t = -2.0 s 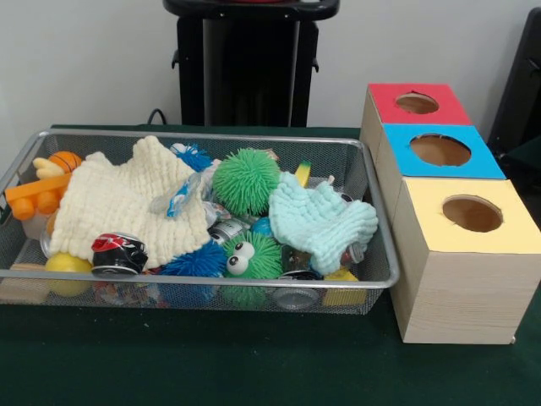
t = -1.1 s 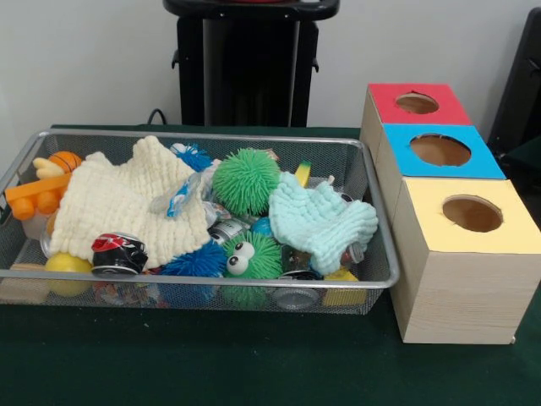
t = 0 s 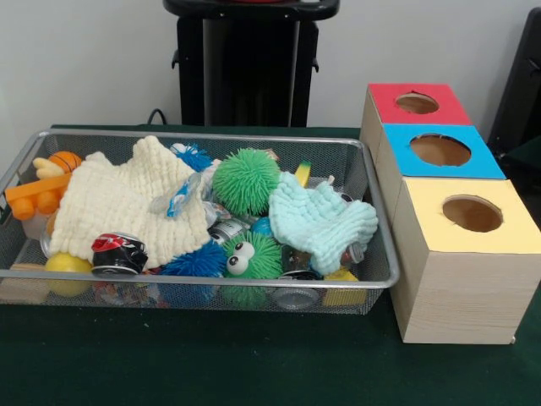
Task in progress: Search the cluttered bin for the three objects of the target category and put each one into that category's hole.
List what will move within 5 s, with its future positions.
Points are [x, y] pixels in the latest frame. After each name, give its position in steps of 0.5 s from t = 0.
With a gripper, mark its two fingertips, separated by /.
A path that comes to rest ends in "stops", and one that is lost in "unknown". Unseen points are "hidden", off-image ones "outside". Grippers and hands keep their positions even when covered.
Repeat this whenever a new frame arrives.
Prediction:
gripper: outside outside outside outside [252, 65]/[215, 62] [247, 127]/[214, 125] [254, 154]/[222, 154] [245, 165]/[210, 164] [237, 170]/[199, 169] [235, 182]/[196, 180] [244, 197]/[207, 196]

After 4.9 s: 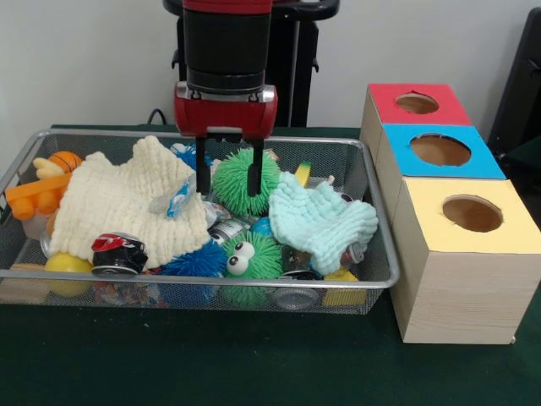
gripper: [243, 195]/[206, 195] [246, 201]/[210, 201] [247, 202]/[211, 201] [256, 197]/[220, 196] [299, 186]/[263, 187] [315, 183]/[279, 184] [304, 188]/[268, 188] [301, 188]/[265, 188] [297, 197]/[263, 197] [291, 214]/[258, 214] [279, 217]/[247, 215]

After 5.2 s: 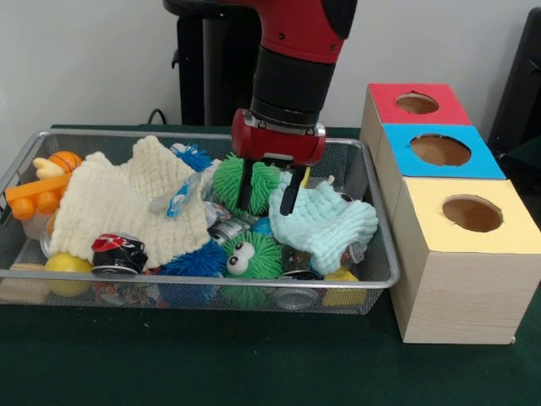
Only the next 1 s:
gripper: [276, 213]/[244, 210] [278, 199]/[247, 195] [267, 199]/[234, 194]

